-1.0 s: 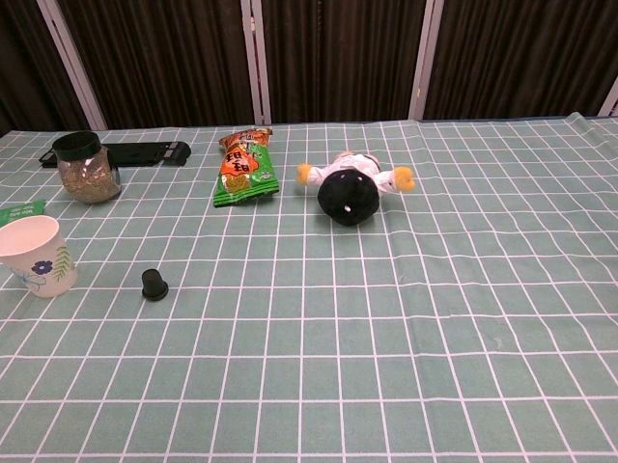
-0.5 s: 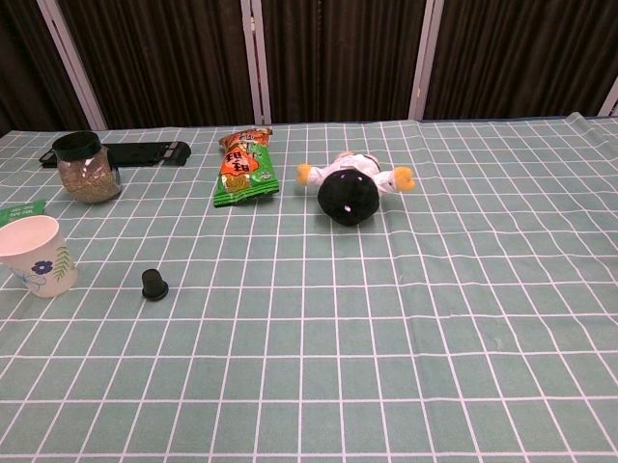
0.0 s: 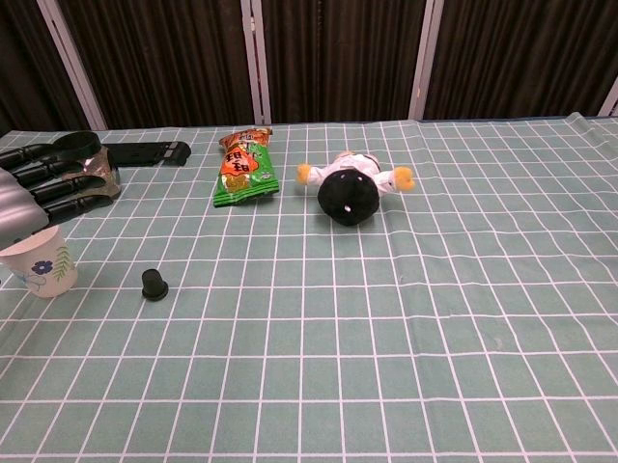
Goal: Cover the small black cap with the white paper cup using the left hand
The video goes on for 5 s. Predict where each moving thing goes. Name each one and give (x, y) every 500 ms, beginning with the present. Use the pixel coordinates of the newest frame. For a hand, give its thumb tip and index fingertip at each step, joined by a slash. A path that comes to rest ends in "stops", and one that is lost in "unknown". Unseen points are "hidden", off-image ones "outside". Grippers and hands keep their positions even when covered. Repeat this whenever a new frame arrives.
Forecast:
white paper cup with flower print: (38, 256) (38, 256) (36, 250) (42, 226) (62, 229) (82, 230) (86, 223) (86, 224) (79, 226) (86, 222) (128, 205)
left five-fingered robot hand: (0, 262)/(112, 201) (8, 283)/(118, 223) (17, 273)/(66, 234) (32, 245)/(48, 201) (60, 238)/(59, 205) (55, 238)/(66, 147) (48, 241)/(106, 150) (70, 258)/(129, 197) (75, 253)/(114, 209) (89, 237)/(110, 200) (127, 210)/(130, 171)

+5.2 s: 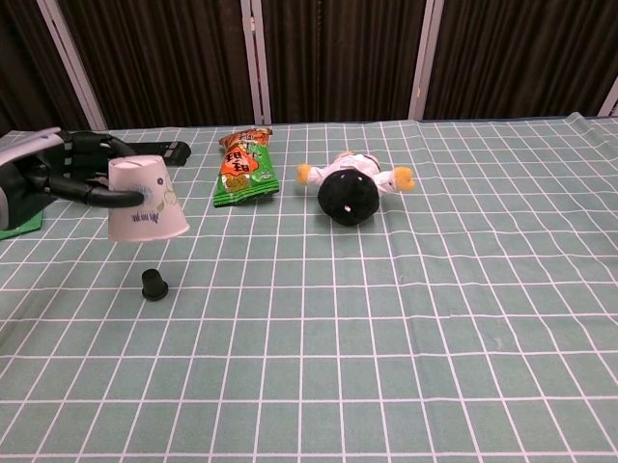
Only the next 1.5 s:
white paper cup with flower print: (145, 199) (155, 241) (153, 254) (153, 261)
left five-fingered robot hand: (143, 199)/(138, 159) (153, 242)/(151, 203) (143, 250)/(142, 196) (131, 248)/(131, 173)

